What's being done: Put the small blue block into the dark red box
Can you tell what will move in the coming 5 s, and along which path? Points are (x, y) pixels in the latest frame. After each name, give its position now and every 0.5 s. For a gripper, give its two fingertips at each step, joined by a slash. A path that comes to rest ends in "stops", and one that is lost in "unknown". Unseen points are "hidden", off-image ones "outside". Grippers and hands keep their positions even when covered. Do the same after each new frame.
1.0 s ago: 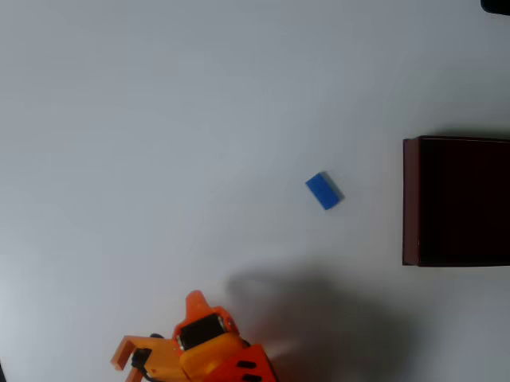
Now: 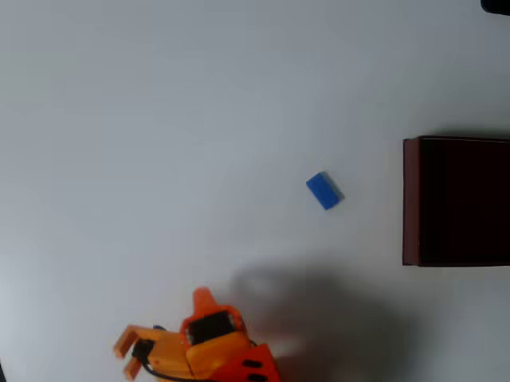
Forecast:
gripper: (209, 298)/(209, 298) (238, 268)/(248, 253) (293, 243)/(311, 223) (317, 224)/(338, 204) (317, 211)/(337, 193) (321, 208)/(342, 190) (318, 209)/(338, 193) (316, 217)/(324, 211) (319, 221)/(326, 215) (407, 235)/(415, 231) (458, 233)/(470, 228)

